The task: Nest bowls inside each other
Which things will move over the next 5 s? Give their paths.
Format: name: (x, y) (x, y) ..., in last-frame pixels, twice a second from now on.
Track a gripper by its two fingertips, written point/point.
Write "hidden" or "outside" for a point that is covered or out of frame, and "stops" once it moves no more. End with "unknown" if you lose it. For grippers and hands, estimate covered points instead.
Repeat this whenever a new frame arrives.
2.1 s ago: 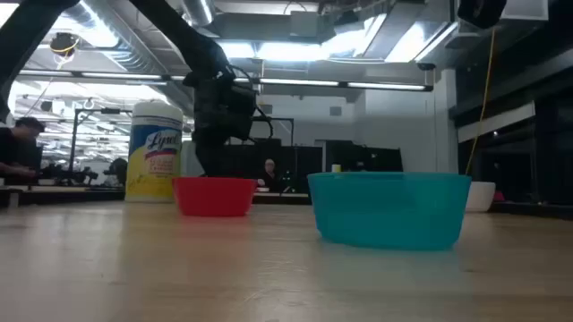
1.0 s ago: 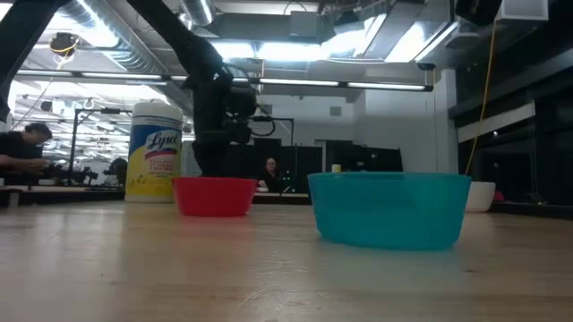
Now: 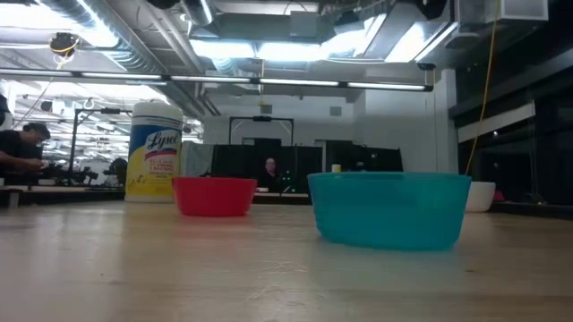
green bowl: hidden hidden (301, 14) (307, 12) (306, 10) (304, 4) hidden hidden hidden (435, 117) (438, 125)
right gripper: outside outside (316, 31)/(323, 4) (318, 32)/(326, 6) (311, 23)/(316, 9) outside outside outside outside (462, 116)/(467, 118) (463, 121)/(469, 124)

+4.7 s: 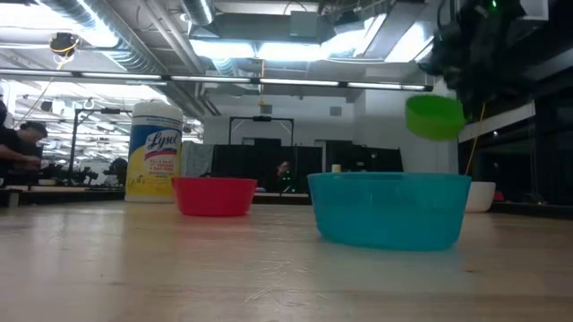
green bowl: (435, 117) (440, 131) (444, 145) (449, 158) hidden hidden hidden hidden hidden hidden hidden
right gripper: (462, 116)/(467, 118) (463, 124)/(471, 128) (465, 132)/(475, 138) (466, 140)/(478, 148) (444, 114)/(459, 131) (490, 87)/(513, 104) outside outside outside outside outside

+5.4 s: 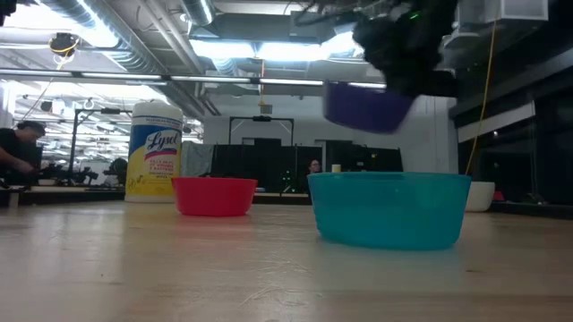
purple bowl: (368, 106) (374, 110) (416, 117) (411, 123) (441, 141) (451, 146) (448, 151) (445, 158) hidden hidden hidden
right gripper: (397, 107)/(402, 110) (392, 112)/(397, 114) (438, 115)/(442, 117) (430, 126)/(433, 128) (460, 149)/(465, 151) (468, 155)/(473, 157) (463, 151)/(471, 156) (443, 131)/(456, 143) (406, 94)/(417, 112) (413, 94)/(441, 126) (397, 150)/(416, 159)

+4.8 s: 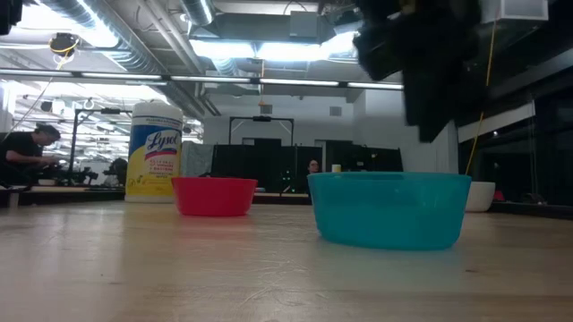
teal bowl: (389, 210) (398, 209) (398, 209) (398, 209) (401, 189) (404, 156) (408, 123) (424, 132) (447, 152) (453, 166) (449, 176)
right gripper: (411, 125)/(427, 141) (377, 186)/(400, 186) (393, 162)/(406, 166) (398, 179)/(405, 184) (404, 180)/(410, 185) (416, 152)/(421, 156) (428, 125)/(432, 127) (448, 134)/(452, 136) (470, 156)/(475, 158) (473, 167)/(481, 171) (449, 155)/(467, 166)

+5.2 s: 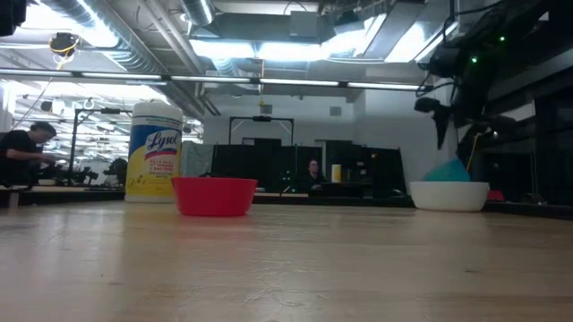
teal bowl: (447, 180) (442, 181) (436, 183) hidden (405, 190) stops
red bowl: (214, 196) (214, 196) (214, 196) (214, 196) (214, 196) (214, 196) (214, 196) (214, 196) (214, 196) (228, 189) (251, 178)
white bowl: (449, 196) (444, 196) (423, 192) (401, 189) (402, 194) stops
right gripper: (440, 149)/(462, 165) (454, 163)/(462, 170) (439, 164)/(444, 170) (399, 140)/(403, 143) (341, 104)/(346, 111) (278, 97)/(289, 108) (253, 138)/(272, 149) (241, 150)/(261, 163) (244, 173)/(265, 180) (260, 178)/(276, 182) (283, 172)/(292, 175)

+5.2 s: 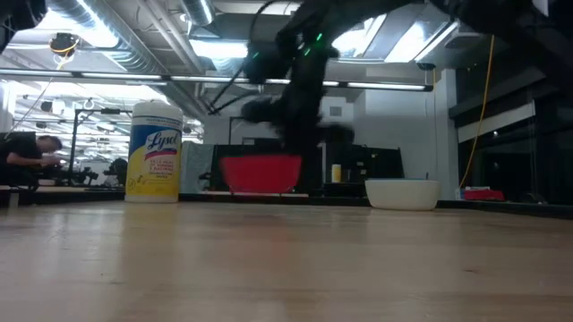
red bowl: (261, 174) (346, 122) (382, 155) (389, 171) (395, 184) stops
left gripper: outside outside outside outside outside outside outside outside (164, 69)/(166, 72) (166, 76)/(168, 79) (167, 80)/(169, 84)
right gripper: (293, 170)/(298, 172) (366, 120)/(371, 121) (403, 154)/(407, 155) (394, 163)/(403, 164) (388, 166)/(400, 167) (375, 80)/(386, 91) (421, 17)/(426, 3) (422, 58)/(427, 51) (423, 99)/(429, 99) (430, 95)/(434, 97) (435, 86)/(439, 88)

